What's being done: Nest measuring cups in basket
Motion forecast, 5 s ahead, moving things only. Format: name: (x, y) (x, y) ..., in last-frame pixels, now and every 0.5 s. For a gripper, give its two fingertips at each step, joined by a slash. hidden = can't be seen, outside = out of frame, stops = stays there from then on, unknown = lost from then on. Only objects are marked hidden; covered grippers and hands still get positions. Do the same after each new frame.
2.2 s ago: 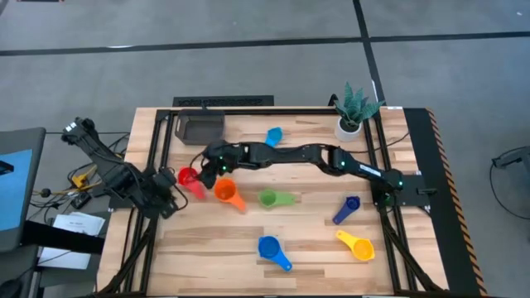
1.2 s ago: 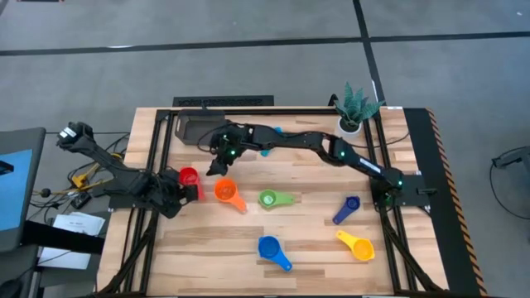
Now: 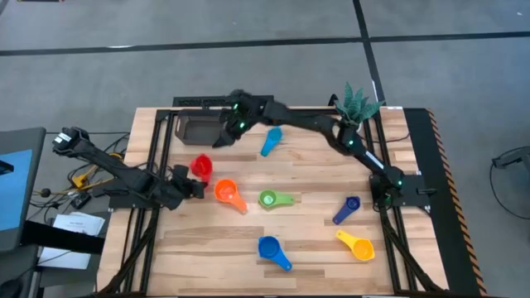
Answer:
red measuring cup: (202, 170) (205, 152) (213, 154) (218, 162) (223, 178) (227, 193) stops
robot's left gripper: (209, 183)/(209, 183) (212, 166)/(212, 166) (220, 170)/(220, 170) (217, 178)/(218, 181) (190, 169)/(193, 174) (194, 179)/(198, 185) (199, 183)/(204, 190) stops
robot's right gripper: (212, 147)/(216, 143) (214, 144)/(218, 137) (215, 141)/(218, 136) (218, 148)/(219, 147) (215, 169)/(215, 168) (220, 177)/(220, 177) (223, 180)/(223, 179) (222, 182)/(222, 180) (223, 183)/(222, 179) (221, 183)/(220, 178) (226, 179)/(227, 174)

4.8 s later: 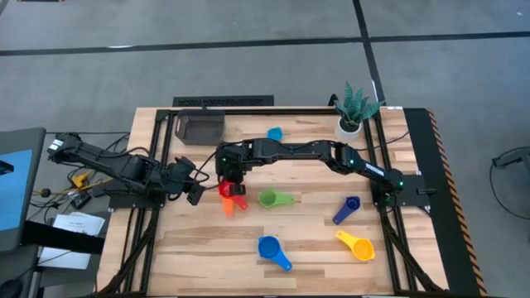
robot's left gripper: (201, 183)/(207, 188) (202, 184)/(207, 190) (206, 196)/(211, 202) (208, 191)/(212, 197) (203, 181)/(206, 187) (209, 196)/(211, 199) (216, 202)/(216, 203) (225, 204)/(225, 204) (231, 203)/(231, 203) stops
robot's right gripper: (225, 181)/(225, 176) (235, 170)/(237, 166) (246, 190)/(246, 189) (247, 181)/(247, 181) (252, 164)/(252, 163) (243, 188)/(243, 188) (246, 192)/(246, 192) (248, 196)/(248, 195) (247, 199)/(247, 199) stops

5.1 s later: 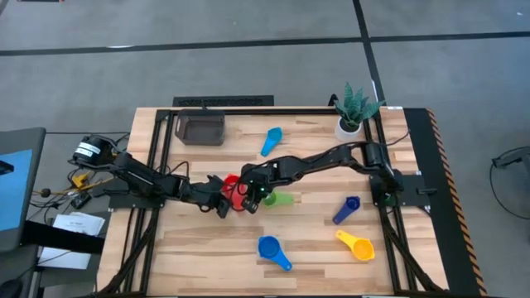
large blue measuring cup: (272, 252) (272, 252) (272, 252) (272, 252) (272, 252) (273, 252) (273, 251) (273, 251) (268, 245) (258, 236) (249, 224)
robot's left gripper: (235, 204)/(235, 204) (232, 210)/(232, 210) (218, 192)/(218, 192) (212, 190)/(212, 190) (207, 185)/(207, 185) (206, 185)/(206, 185) (206, 183)/(206, 184) (206, 179)/(206, 185) (207, 177)/(206, 184) (206, 177)/(206, 184) (204, 174)/(204, 180)
robot's right gripper: (246, 200)/(246, 200) (249, 185)/(250, 185) (276, 183)/(276, 182) (293, 223)/(294, 222) (274, 239)/(283, 231) (268, 241)/(275, 234) (271, 241)/(277, 235) (272, 240)/(278, 233) (274, 237)/(276, 233) (269, 234)/(270, 233) (244, 205)/(244, 205)

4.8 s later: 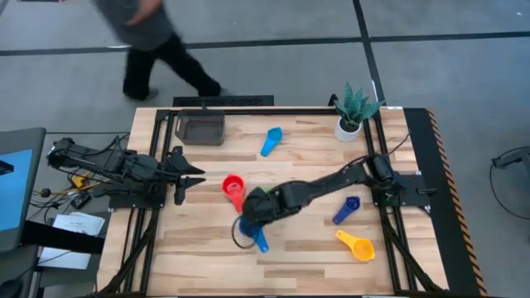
large blue measuring cup: (253, 230) (245, 215) (237, 200) (233, 190) (234, 188) (235, 187) (236, 186) (235, 186) stops
robot's right gripper: (254, 220)/(254, 219) (231, 178)/(232, 178) (232, 181)/(233, 181) (238, 179)/(238, 179) (238, 178)/(238, 178) (239, 178)/(240, 177) (240, 175)/(241, 175) (240, 176)/(241, 175) (236, 179)/(237, 179) stops

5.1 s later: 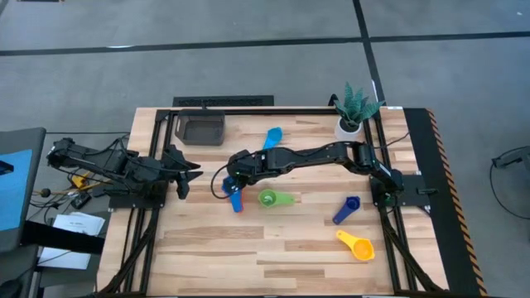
robot's left gripper: (202, 166)/(203, 172) (204, 182)/(205, 187) (219, 199)/(221, 204) (228, 205)/(230, 209) (230, 200)/(232, 205) (230, 197)/(233, 201) (224, 196)/(226, 200) (220, 178)/(222, 182) (227, 168)/(227, 173) (232, 160)/(233, 166) (241, 159)/(243, 164)
robot's right gripper: (234, 182)/(241, 178) (245, 182)/(250, 178) (247, 198)/(250, 195) (246, 196)/(248, 193) (243, 200)/(245, 197) (241, 200)/(242, 197) (253, 191)/(255, 188) (275, 183)/(277, 179) (285, 188)/(287, 185) (303, 195)/(304, 194) (319, 209)/(319, 208)

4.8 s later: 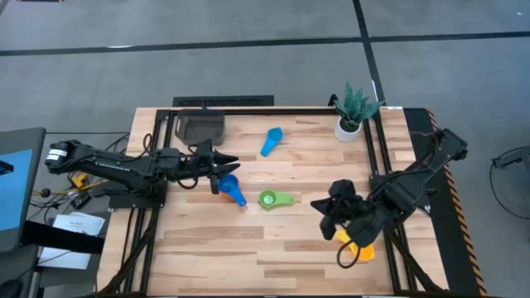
yellow measuring cup: (358, 246) (358, 246) (354, 246) (351, 246) (338, 243) (288, 223) (282, 216) (281, 212) (274, 210) (263, 209) (253, 209)
robot's left gripper: (239, 158)/(240, 163) (244, 162)/(245, 167) (244, 161)/(246, 165) (243, 161)/(245, 166) (245, 166)/(246, 171) (246, 177)/(246, 182) (250, 179)/(249, 187) (273, 183)/(271, 194) (274, 189)/(273, 193) (266, 193)/(265, 193) (247, 198)/(247, 198)
robot's right gripper: (311, 203)/(311, 203) (346, 230)/(348, 228) (362, 240)/(366, 228) (361, 243)/(362, 234) (347, 248)/(347, 247) (290, 224)/(290, 224) (283, 217)/(283, 217) (281, 211)/(281, 211) (281, 212)/(281, 212) (281, 206)/(280, 204) (275, 175)/(272, 163)

